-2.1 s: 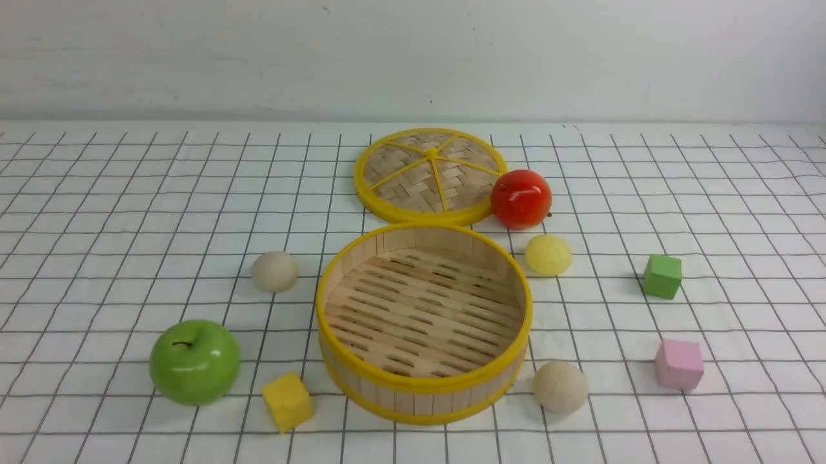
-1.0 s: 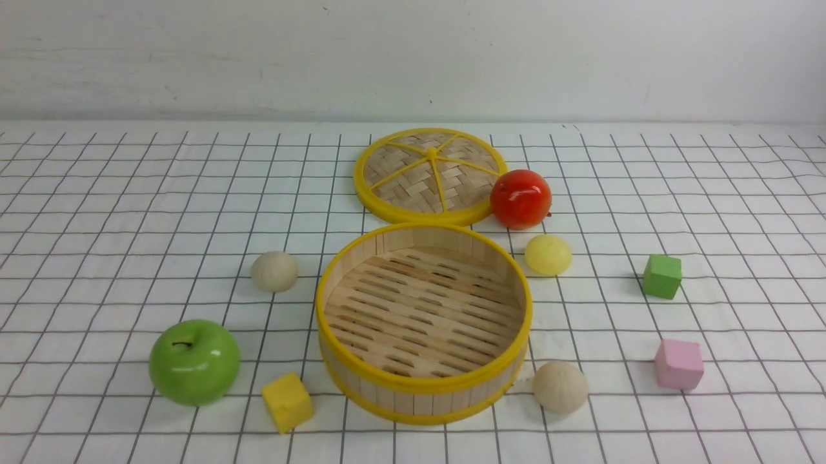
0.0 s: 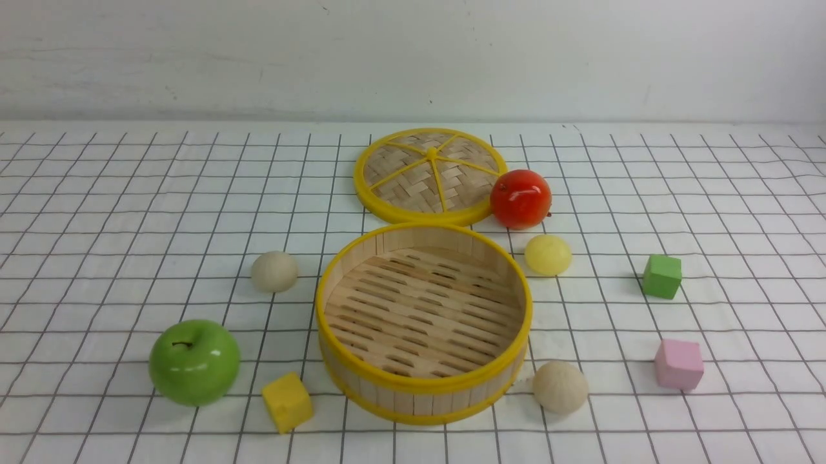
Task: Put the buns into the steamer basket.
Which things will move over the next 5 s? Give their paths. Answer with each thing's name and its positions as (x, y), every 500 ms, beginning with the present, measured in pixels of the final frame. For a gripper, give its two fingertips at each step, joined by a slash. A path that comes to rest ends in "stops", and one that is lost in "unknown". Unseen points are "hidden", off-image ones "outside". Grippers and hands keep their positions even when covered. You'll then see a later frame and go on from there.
white bun: (275, 272) (275, 272) (275, 272) (273, 273) (271, 275) (268, 276) (378, 247) (371, 292) stops
robot's left gripper: outside (21, 318)/(58, 304) (201, 256)/(229, 254) (259, 226)/(282, 225) (266, 258)/(288, 258) (268, 256)/(268, 256) (389, 230)/(389, 230) (364, 275)/(376, 274) (319, 222)/(370, 216) (135, 79)/(168, 71) outside

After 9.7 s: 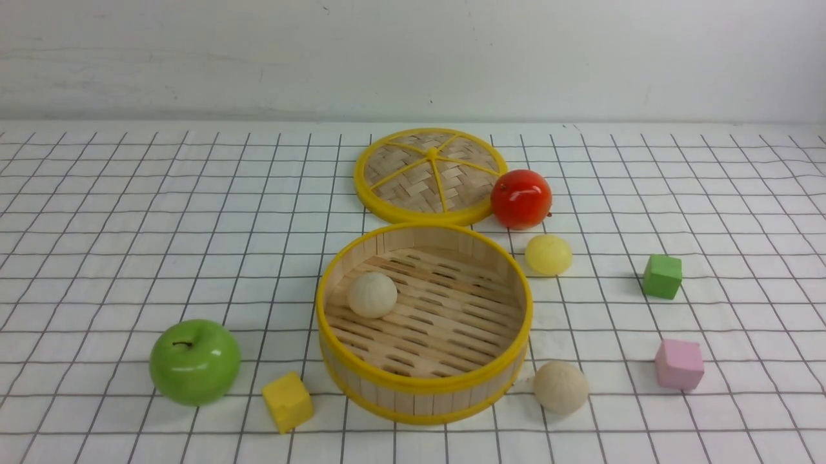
yellow bun: (547, 255) (547, 255) (547, 255) (547, 255) (547, 255) (550, 248) (526, 231) (471, 245) (448, 285) stops
robot's right gripper: outside (700, 302)/(726, 302) (555, 232)/(578, 230) (535, 227)/(556, 225) (540, 244)/(560, 243) (549, 244)/(552, 244) (555, 173)/(555, 173) (446, 252)/(447, 252) (469, 238)/(512, 227) (532, 258)/(579, 239) (548, 384)/(590, 370)

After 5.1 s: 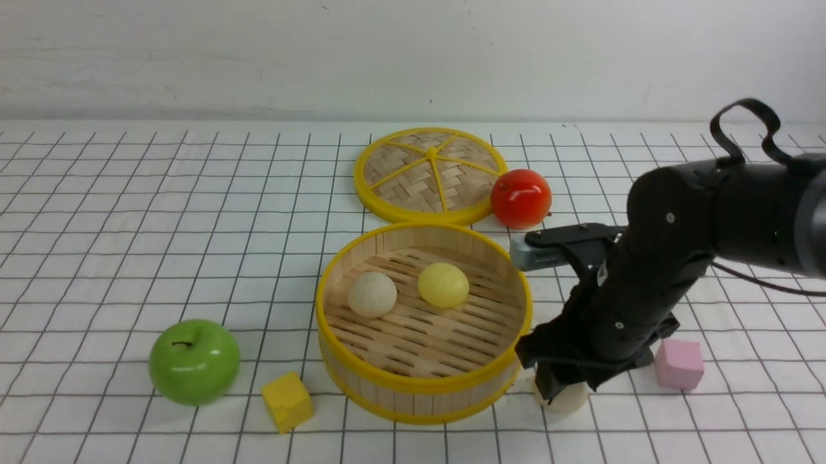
white bun: (560, 387) (559, 389) (558, 305) (465, 301) (456, 339) stops
robot's right gripper: (541, 388)/(582, 377) (559, 389)/(563, 388) (562, 305)/(564, 304) (465, 320)/(468, 320) (445, 329)/(487, 326) (670, 259)/(706, 249) outside outside outside outside outside

